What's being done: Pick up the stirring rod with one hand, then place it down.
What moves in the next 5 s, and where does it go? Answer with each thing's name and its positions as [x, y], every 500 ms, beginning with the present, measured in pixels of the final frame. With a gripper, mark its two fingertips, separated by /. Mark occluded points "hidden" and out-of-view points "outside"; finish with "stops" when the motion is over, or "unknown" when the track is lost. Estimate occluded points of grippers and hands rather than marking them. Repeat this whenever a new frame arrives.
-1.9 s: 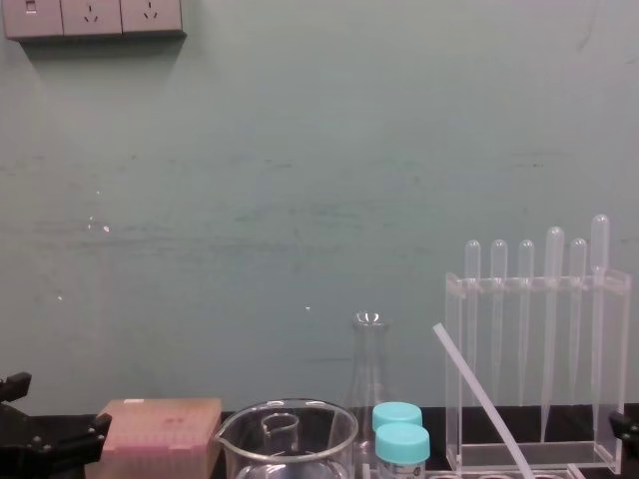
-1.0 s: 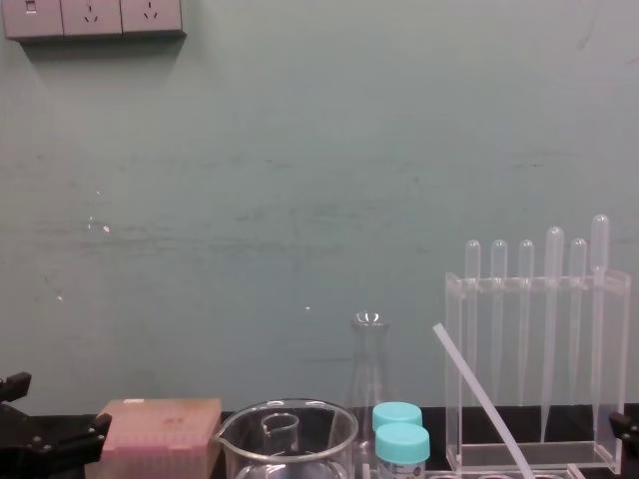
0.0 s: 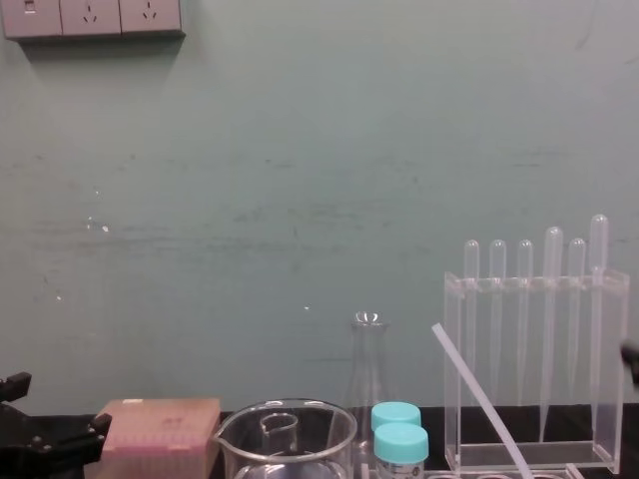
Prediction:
white plastic stirring rod: [507, 440] [507, 440] [507, 440] [507, 440] [507, 440] [508, 440] [510, 438] [520, 344] [533, 226] [536, 238] [540, 250]
right black gripper: [626, 353]/[637, 312] [487, 219]/[561, 173] [420, 347]/[480, 313] [429, 380]/[488, 350] [431, 380]/[484, 353] [443, 375]/[473, 356] [457, 368]/[473, 360] [486, 270]/[503, 263] [520, 148]/[539, 141] [522, 159]/[542, 152] [524, 171]/[544, 164]

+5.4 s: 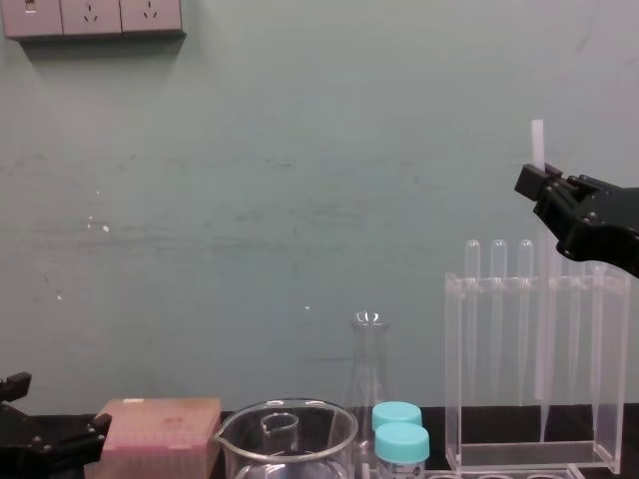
white plastic stirring rod: [542, 259] [542, 259] [542, 259] [542, 259] [542, 259] [542, 259] [542, 259] [542, 263] [541, 285] [533, 330] [525, 374]
right black gripper: [526, 181]/[546, 174] [526, 180]/[546, 173] [526, 180]/[546, 173] [526, 180]/[546, 173] [526, 180]/[546, 173] [526, 180]/[546, 173] [526, 180]/[546, 173] [526, 183]/[546, 176] [520, 206]/[540, 198] [507, 250]/[526, 243] [494, 295]/[512, 288]

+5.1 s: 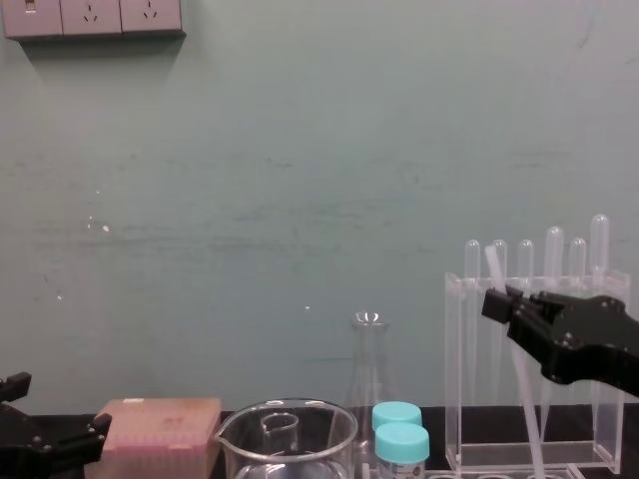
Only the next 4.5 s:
white plastic stirring rod: [523, 383] [520, 422] [520, 423] [515, 433] [511, 440] stops
right black gripper: [491, 304]/[509, 296] [483, 348]/[500, 340] [483, 349]/[500, 341] [472, 353]/[499, 335] [472, 356]/[508, 331] [514, 362]/[555, 336] [557, 368]/[601, 342] [591, 373]/[637, 347] stops

